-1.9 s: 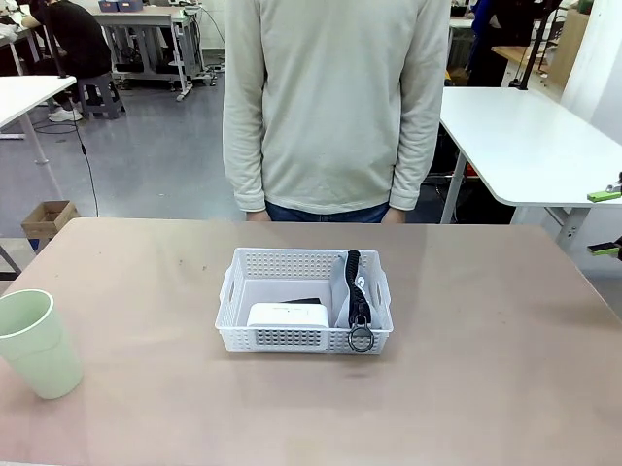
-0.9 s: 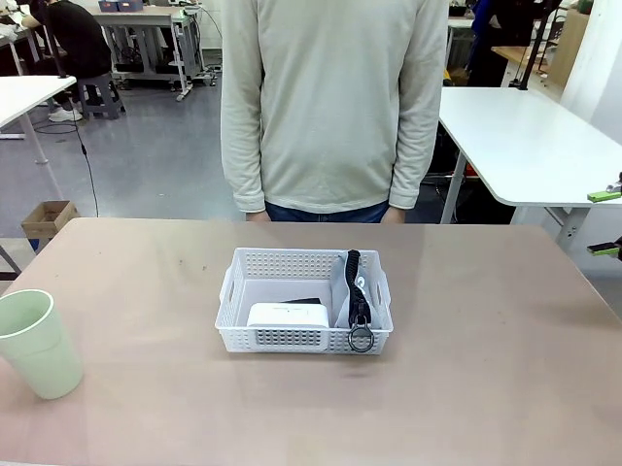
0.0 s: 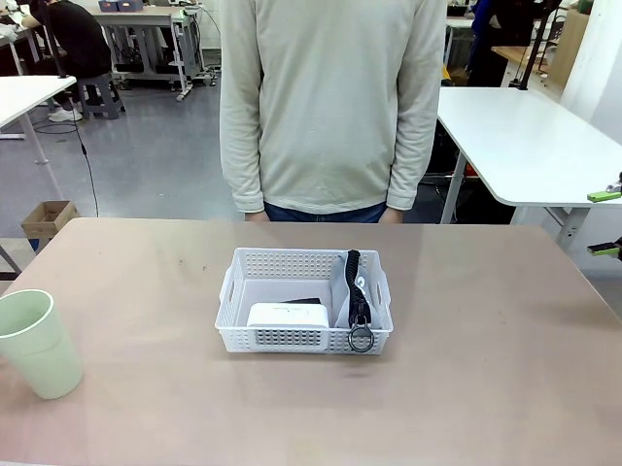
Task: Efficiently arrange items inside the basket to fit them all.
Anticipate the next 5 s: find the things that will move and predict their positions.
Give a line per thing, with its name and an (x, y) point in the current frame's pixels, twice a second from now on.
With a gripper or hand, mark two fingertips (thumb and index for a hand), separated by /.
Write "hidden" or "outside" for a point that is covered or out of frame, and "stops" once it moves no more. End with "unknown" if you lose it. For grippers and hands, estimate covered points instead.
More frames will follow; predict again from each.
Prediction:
robot's left gripper: outside outside/(2, 342) outside outside/(2, 334) (12, 373)/(30, 331) (24, 374)/(44, 333) (17, 391)/(47, 347) (19, 390)/(52, 345) (34, 379)/(67, 335) (39, 378)/(73, 334) (61, 359)/(72, 345)

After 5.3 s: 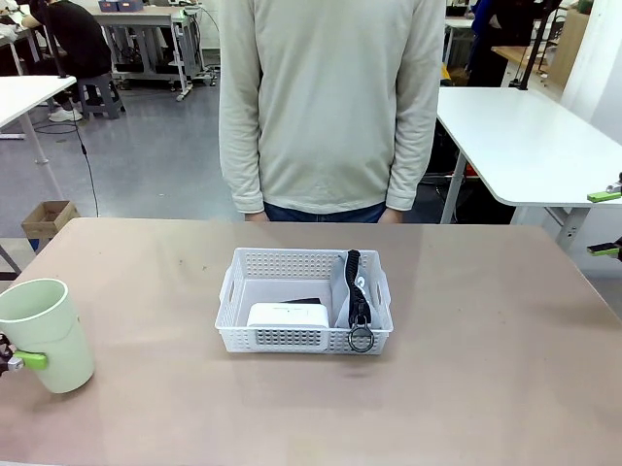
light green plastic cup: (47, 334) (23, 306) (30, 221) (118, 247) (125, 245) (168, 236) (210, 228) (262, 244) (280, 256) (294, 260) (294, 269)
robot's left gripper: (58, 356)/(74, 334) (27, 343)/(53, 302) (35, 251)/(48, 227) (132, 274)/(132, 247) (128, 272)/(127, 245) (128, 274)/(129, 246) (187, 251)/(204, 223) (261, 275)/(272, 244) (276, 284)/(282, 251) (293, 284)/(295, 252) (292, 294)/(296, 262)

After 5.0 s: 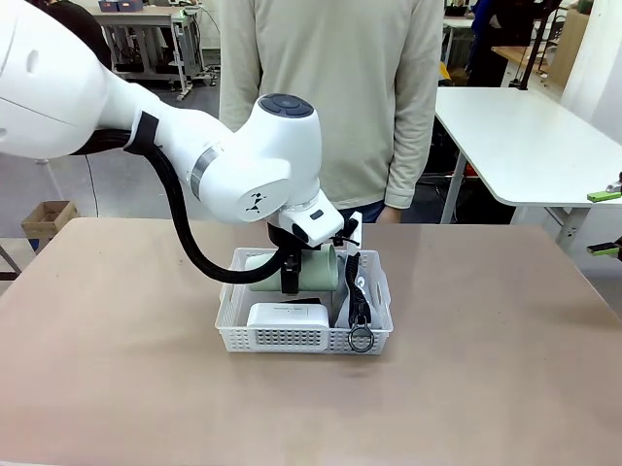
light green plastic cup: (294, 269) (288, 274) (287, 277) (288, 281) stops
hand on the left: outside outside outside outside (269, 235)/(263, 248) (270, 235)/(263, 248) (271, 235)/(264, 248) (273, 235)/(266, 248) (278, 237)/(271, 249) (285, 239)/(279, 251) (290, 240)/(284, 252)
hand on the right: (375, 234)/(380, 248) (374, 234)/(379, 248) (374, 234)/(379, 248) (374, 234)/(379, 248) (375, 234)/(380, 248) (376, 234)/(381, 248) (376, 234)/(381, 248) (378, 234)/(383, 248) (383, 236)/(388, 250) (393, 239)/(398, 253) (399, 241)/(404, 254)
robot's left gripper: (292, 294)/(296, 262) (286, 298)/(289, 267) (285, 299)/(288, 266) (285, 297)/(288, 262) (291, 280)/(292, 244) (198, 210)/(199, 181) outside (19, 207)/(29, 235) stops

